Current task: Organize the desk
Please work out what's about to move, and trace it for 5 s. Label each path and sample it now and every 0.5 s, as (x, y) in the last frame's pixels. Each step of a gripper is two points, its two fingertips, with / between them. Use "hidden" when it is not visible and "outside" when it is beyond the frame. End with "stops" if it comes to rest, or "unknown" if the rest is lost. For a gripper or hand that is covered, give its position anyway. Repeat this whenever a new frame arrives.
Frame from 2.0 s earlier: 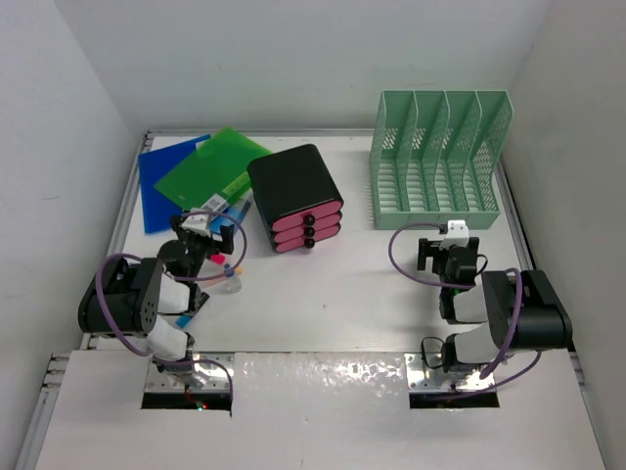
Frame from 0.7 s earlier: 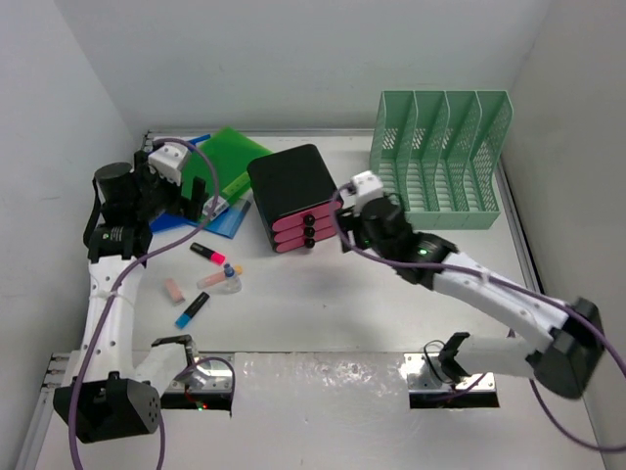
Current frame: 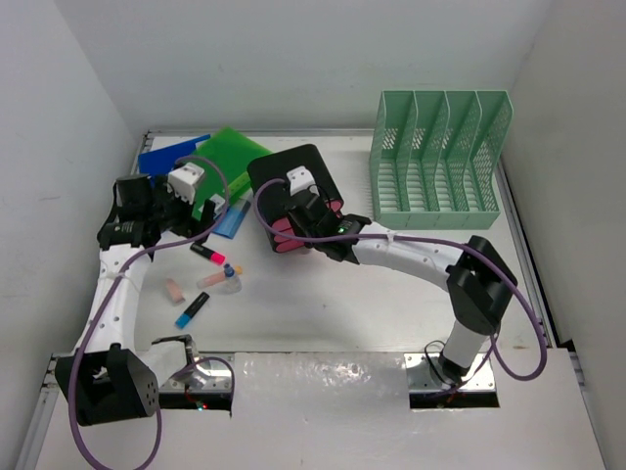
clear spray bottle with blue cap: (232, 279) (232, 279) (232, 279) (232, 279) (232, 279) (232, 279) (236, 240) (249, 244) (245, 239) (270, 228) (310, 223)
pink drawer with black knob: (296, 190) (298, 196) (304, 211) (310, 229) (311, 232) (311, 232) (311, 232) (311, 232) (311, 232) (312, 234) (313, 238)
robot's left gripper: (184, 206)/(215, 224) (186, 208)/(216, 227) (198, 219)/(222, 243) (214, 236)/(227, 268) (229, 253)/(240, 280) (235, 270)/(239, 279) (241, 223)/(245, 233) (251, 235)/(252, 246) (253, 237)/(253, 248) (248, 217)/(255, 254) (236, 200)/(252, 233)
robot's right gripper: (300, 220)/(314, 213) (305, 217)/(313, 214) (313, 237)/(321, 233) (313, 270)/(345, 251) (325, 273)/(357, 252) (327, 272)/(358, 251) (292, 265)/(311, 227) (257, 268)/(264, 233) (251, 260)/(253, 247) (282, 244)/(287, 232) (339, 236)/(344, 225)

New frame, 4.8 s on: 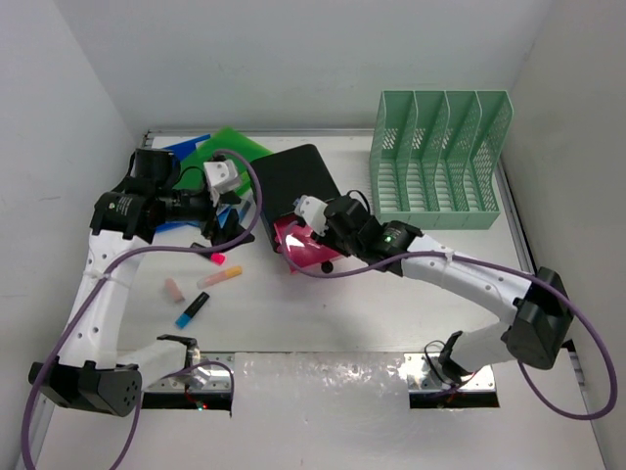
clear spray bottle with blue cap: (309, 217) (312, 234) (315, 250) (320, 258) (320, 257) (319, 254) (315, 241) hidden hidden hidden hidden
pink drawer with black knob: (313, 238) (313, 239) (313, 240) (313, 240) (312, 237) (312, 235) (306, 222) (297, 198) (294, 190) stops
robot's left gripper: (242, 202)/(255, 237) (233, 204)/(251, 235) (233, 206)/(250, 236) (234, 207)/(251, 237) (230, 205)/(250, 233) (228, 207)/(249, 234) (227, 207)/(248, 235) (225, 210)/(246, 237) stops
robot's right gripper: (335, 236)/(340, 226) (334, 235)/(338, 225) (333, 244)/(342, 219) (326, 218)/(352, 194) (329, 278)/(351, 263) (319, 277)/(331, 270) (316, 256)/(324, 252) (303, 228)/(311, 224) (298, 222)/(313, 215) (297, 233)/(320, 225) (300, 235)/(313, 230)

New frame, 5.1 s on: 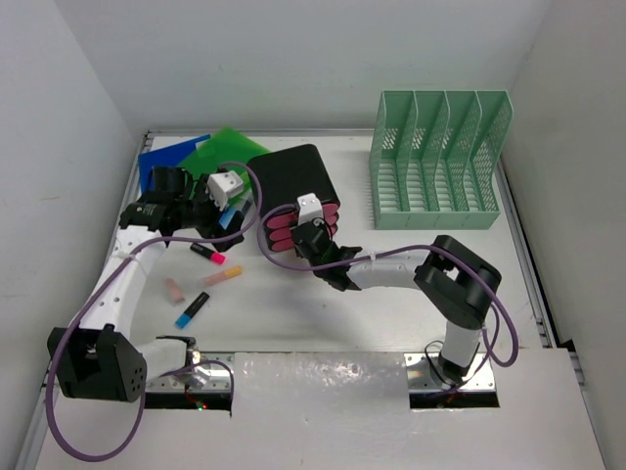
orange highlighter: (220, 277) (220, 277) (220, 277) (220, 277) (220, 277) (224, 279) (246, 256) (292, 249) (313, 258) stops
pink drawer with black knob: (294, 202) (294, 202) (298, 217) (305, 238) (306, 244) stops
robot's left gripper: (223, 212)/(243, 238) (219, 217)/(240, 243) (216, 221)/(236, 247) (212, 251)/(228, 275) (213, 264)/(226, 282) (223, 280)/(225, 285) (236, 255)/(239, 261) (300, 243)/(302, 249) (306, 220)/(316, 246) (189, 172)/(213, 198) (188, 232)/(204, 258)
robot's right gripper: (300, 234)/(312, 230) (301, 231)/(309, 228) (306, 249)/(314, 246) (311, 284)/(326, 274) (319, 291)/(342, 271) (328, 288)/(352, 270) (343, 282)/(371, 268) (353, 282)/(381, 272) stops

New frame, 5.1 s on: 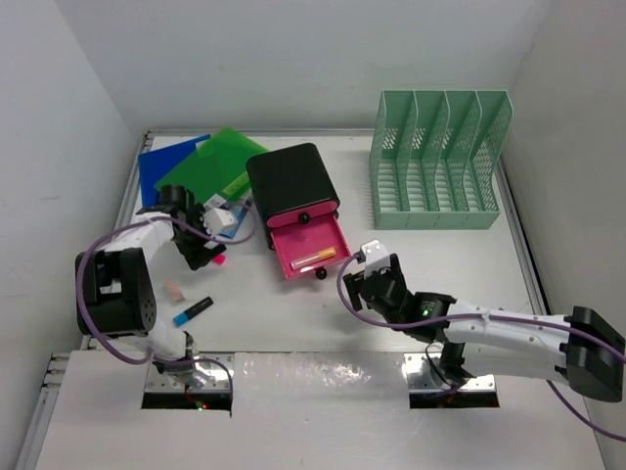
black highlighter with pink cap: (207, 254) (207, 254) (215, 264) (292, 248) (312, 248) (316, 250) stops
black highlighter with blue cap: (194, 311) (194, 311) (194, 311) (194, 311) (194, 311) (194, 311) (194, 311) (190, 307) hidden (303, 240) (309, 246)
robot's left gripper: (193, 236)/(207, 264) (205, 241)/(210, 262) (216, 268)/(216, 275) (289, 244)/(290, 252) (311, 225)/(322, 253) (225, 191)/(248, 221) (183, 293)/(203, 312) (188, 301)/(197, 311) (206, 268)/(210, 274) (301, 241)/(303, 249) (307, 227)/(313, 240)
robot's right gripper: (352, 287)/(379, 273) (352, 287)/(379, 274) (354, 284)/(382, 272) (362, 280)/(391, 272) (366, 281)/(396, 273) (367, 285)/(397, 276) (362, 287)/(391, 276) (362, 286)/(391, 275) (362, 284)/(391, 273) (364, 281)/(395, 271) (371, 281)/(402, 272)

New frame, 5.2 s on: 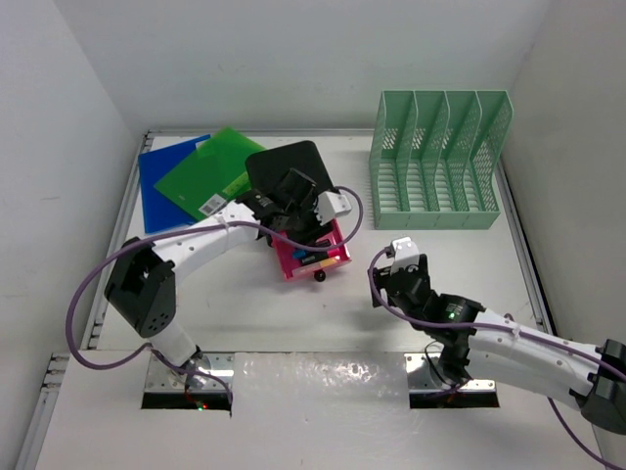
pink drawer with black knob: (308, 245) (308, 245) (308, 245) (308, 245) (308, 245) (306, 237) (298, 214) (295, 205) stops
robot's left gripper: (306, 227)/(313, 241) (317, 196)/(324, 213) (308, 179)/(321, 204) (266, 155)/(285, 177) (259, 160)/(279, 178) (260, 159)/(280, 177) stops
robot's right gripper: (373, 283)/(403, 273) (366, 275)/(401, 262) (359, 276)/(394, 261) (348, 271)/(362, 264) (319, 291)/(338, 280) (314, 272)/(326, 267) (299, 235)/(310, 231) (298, 222)/(308, 218) (303, 232)/(314, 228) (305, 235)/(319, 232) (299, 224)/(311, 222)

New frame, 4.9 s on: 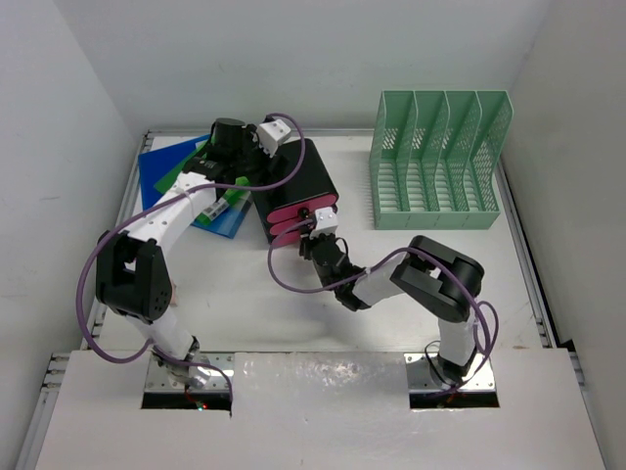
pink drawer with black knob: (293, 208) (293, 208) (293, 208) (293, 208) (302, 230) (310, 251) stops
robot's left gripper: (264, 159)/(283, 178) (264, 159)/(282, 178) (263, 160)/(282, 179) (263, 160)/(282, 179) (262, 163)/(281, 182) (256, 158)/(280, 180) (140, 182)/(178, 193) (140, 266)/(173, 271) (162, 300)/(192, 309) (173, 298)/(181, 300) (212, 243)/(218, 248)
robot's right gripper: (302, 228)/(313, 225) (296, 241)/(316, 235) (299, 238)/(316, 233) (302, 236)/(309, 234) (314, 274)/(322, 271) (312, 293)/(340, 274) (331, 305)/(357, 282) (353, 289)/(383, 273) (353, 294)/(383, 277) (355, 295)/(384, 277) (360, 290)/(391, 275)

